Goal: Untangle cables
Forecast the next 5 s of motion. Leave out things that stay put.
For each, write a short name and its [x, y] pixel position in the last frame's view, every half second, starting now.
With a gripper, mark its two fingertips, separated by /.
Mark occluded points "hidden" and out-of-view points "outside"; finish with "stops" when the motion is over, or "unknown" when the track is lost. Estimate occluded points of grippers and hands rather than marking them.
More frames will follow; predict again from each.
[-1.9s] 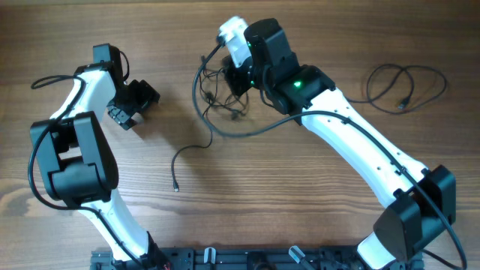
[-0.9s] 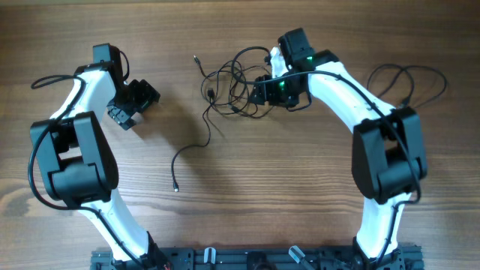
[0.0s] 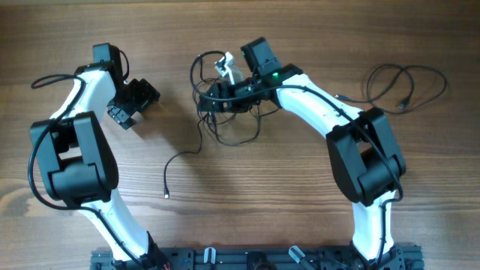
thin black USB cable: [202, 126] [203, 127] [203, 127] [203, 127] [203, 127] [203, 127] [201, 123] [206, 106] [208, 92] [205, 90] [205, 101]
black cable with small plugs: [228, 111] [228, 108] [228, 108] [228, 108] [228, 108] [228, 108] [229, 102] [233, 79] [235, 62] [234, 59] [230, 51]
robot's left gripper: [136, 121]/[157, 101] [136, 121]/[157, 100] [136, 119]/[156, 99] [136, 119]/[156, 99] [136, 119]/[156, 99] [136, 119]/[156, 99] [141, 86]/[159, 71] [147, 75]/[166, 60] [162, 71]/[180, 62] [177, 63]/[190, 62] [201, 70]/[204, 70]
robot's right gripper: [200, 107]/[216, 107] [234, 100]/[255, 100] [247, 105]/[269, 101] [222, 111]/[241, 111] [214, 118]/[228, 118] [218, 124]/[229, 124] [210, 97]/[210, 97] [213, 27]/[213, 27] [218, 15]/[218, 15] [219, 9]/[219, 9] [218, 2]/[218, 2]

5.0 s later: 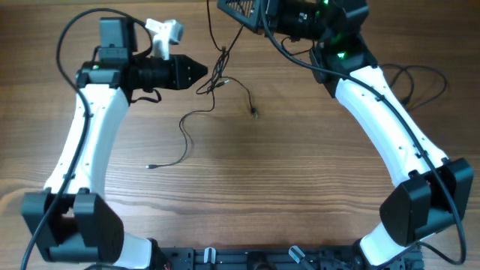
thin black USB cable: [205, 101] [207, 99] [207, 100] [207, 102] [201, 110] [198, 110] [199, 109] [199, 108] [200, 108] [200, 108] [178, 109]
black cable with small plugs: [230, 51] [229, 44] [228, 43] [227, 43] [246, 49] [255, 51] [264, 72] [274, 93] [279, 106] [279, 107] [267, 97]
robot's left gripper: [201, 70]/[204, 70] [194, 88]/[213, 84] [194, 86]/[211, 78] [201, 102]/[220, 98] [178, 116]/[201, 107] [165, 116]/[186, 105] [157, 114]/[179, 102] [161, 82]/[185, 72] [191, 85]/[215, 79] [183, 92]/[205, 87] [152, 101]/[175, 94]
robot's right gripper: [218, 2]/[218, 2] outside [219, 0]/[219, 0] [219, 0]/[219, 0] outside outside outside [290, 43]/[290, 43] [310, 71]/[310, 71] [315, 72]/[316, 73] [315, 73]/[316, 73]

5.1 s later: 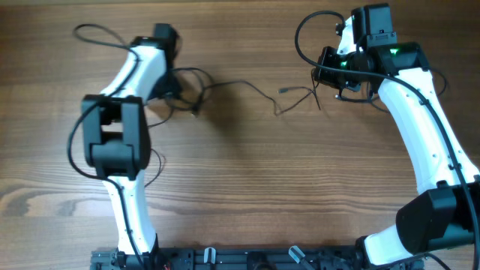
thin black USB cable: [173, 110] [153, 115] [143, 118] [143, 117] [143, 117] [143, 117] [143, 117] [143, 117] [162, 112] [187, 106] [195, 106]
black cable with small plugs: [264, 94] [257, 92] [252, 94] [250, 106] [249, 110] [249, 109] [249, 109] [248, 109] [240, 103] [241, 93] [262, 96]
robot's left gripper: [140, 104]/[163, 96] [113, 118]/[133, 102] [115, 119]/[134, 102] [121, 112]/[137, 98] [113, 78]/[135, 57] [96, 95]/[122, 70] stops
robot's right gripper: [315, 73]/[316, 73] [342, 75]/[343, 75] [346, 32]/[346, 32] [322, 77]/[324, 77] [262, 100]/[274, 97] [208, 64]/[225, 52] [207, 80]/[226, 67] [213, 88]/[216, 86] [219, 73]/[219, 73] [206, 52]/[206, 52] [247, 43]/[247, 43]

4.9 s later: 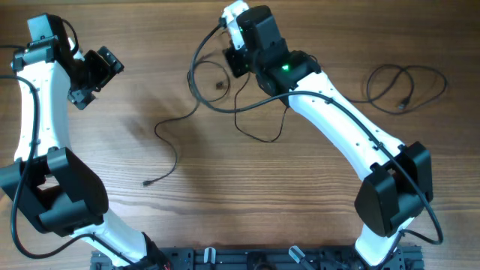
black cable with small plugs: [259, 94] [276, 106] [279, 119] [281, 124] stops
robot's right gripper: [237, 42]/[237, 42] [279, 55]/[279, 55] [296, 78]/[296, 78] [307, 93]/[314, 93] [285, 89]/[320, 90] [275, 109]/[309, 110] [267, 112]/[298, 127] [277, 118]/[299, 133] [281, 117]/[299, 133] [283, 114]/[297, 131] [284, 117]/[294, 128]

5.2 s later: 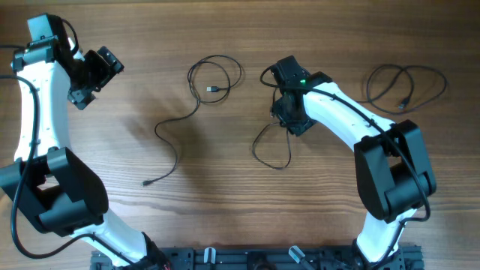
black cable with small plugs: [278, 124] [279, 121] [302, 85] [325, 48] [379, 67] [416, 86] [417, 84] [440, 59] [442, 89] [396, 92] [363, 81]
robot's right gripper: [286, 119]/[292, 126] [288, 117]/[288, 117] [279, 40]/[280, 40] [329, 14]/[330, 14] [414, 38]/[414, 38] [448, 83]/[449, 83] [442, 85]/[443, 85] [457, 43]/[458, 44] [469, 100]/[470, 101] [388, 89]/[388, 89] [388, 62]/[388, 62]

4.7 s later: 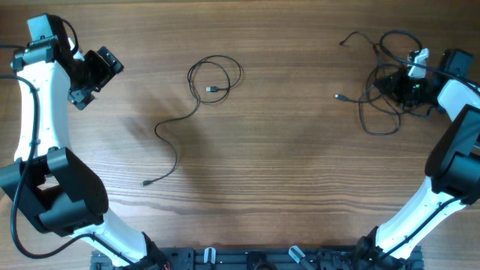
black cable with small plugs: [375, 86] [355, 78] [335, 69] [328, 80] [324, 96] [377, 99] [388, 99] [376, 93] stops
thicker black looped cable: [399, 89] [399, 89] [399, 89] [400, 90] [401, 90] [434, 96] [449, 97] stops
robot's right gripper: [376, 83]/[376, 83] [411, 36]/[411, 36] [361, 50]/[361, 50] [323, 83]/[324, 83] [336, 94]/[337, 95] [411, 104]/[411, 104] [386, 88]/[386, 88] [379, 85]/[405, 83] [357, 75]/[387, 78] [315, 73]/[332, 78] [271, 77]/[278, 77]

